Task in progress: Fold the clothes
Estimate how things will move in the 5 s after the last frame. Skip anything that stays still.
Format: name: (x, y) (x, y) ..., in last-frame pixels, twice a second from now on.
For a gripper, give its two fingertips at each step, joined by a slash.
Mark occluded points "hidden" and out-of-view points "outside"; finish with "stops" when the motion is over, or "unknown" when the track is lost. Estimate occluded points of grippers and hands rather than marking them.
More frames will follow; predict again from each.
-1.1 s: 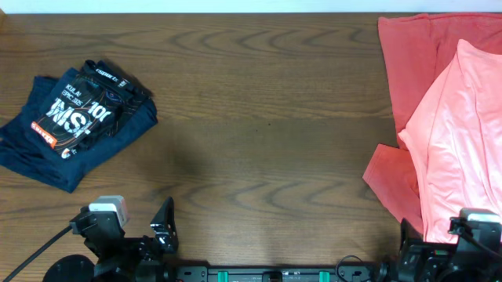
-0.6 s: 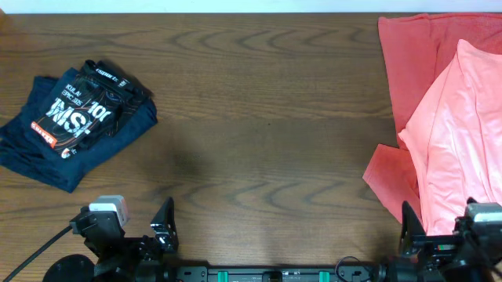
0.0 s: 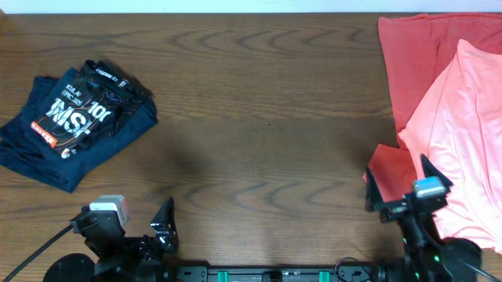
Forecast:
robot's left gripper: (124, 199)/(172, 199) (124, 199)/(172, 199) (124, 199)/(172, 199) (124, 199)/(172, 199) (124, 199)/(172, 199) (124, 199)/(172, 199) (124, 199)/(171, 199) (111, 184)/(160, 181) (115, 159)/(161, 156) (124, 161)/(166, 158) (124, 161)/(166, 158)
robot's right gripper: (367, 167)/(417, 155) (350, 166)/(393, 152) (350, 165)/(393, 151) (350, 165)/(393, 151) (354, 162)/(398, 150) (379, 154)/(425, 158) stops

